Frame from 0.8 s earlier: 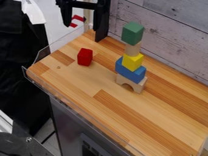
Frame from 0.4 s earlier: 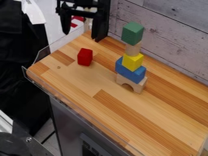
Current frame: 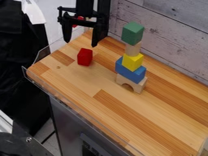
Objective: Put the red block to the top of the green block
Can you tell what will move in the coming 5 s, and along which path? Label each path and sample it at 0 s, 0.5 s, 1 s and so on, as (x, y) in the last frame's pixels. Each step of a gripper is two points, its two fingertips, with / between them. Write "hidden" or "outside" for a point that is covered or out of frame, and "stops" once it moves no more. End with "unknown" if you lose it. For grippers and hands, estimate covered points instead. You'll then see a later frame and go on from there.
red cube block: (85, 57) (85, 57) (85, 57) (85, 57) (85, 57) (85, 57) (84, 55) (81, 34) hidden hidden (120, 2)
black robot gripper: (67, 42)/(94, 47) (71, 50)/(96, 54) (71, 52)/(95, 56) (70, 52)/(94, 56) (69, 54)/(93, 57) (69, 56)/(93, 58) (72, 55)/(90, 57) (70, 34)/(86, 36) outside outside outside

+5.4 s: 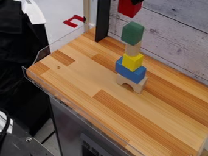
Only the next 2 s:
red cube block: (130, 5) (130, 13) (131, 17) (132, 19) (132, 22)
black robot gripper: (115, 0)/(135, 5) (116, 9)/(135, 14) (117, 13)/(136, 18) (114, 9)/(136, 15) (109, 0)/(136, 10)

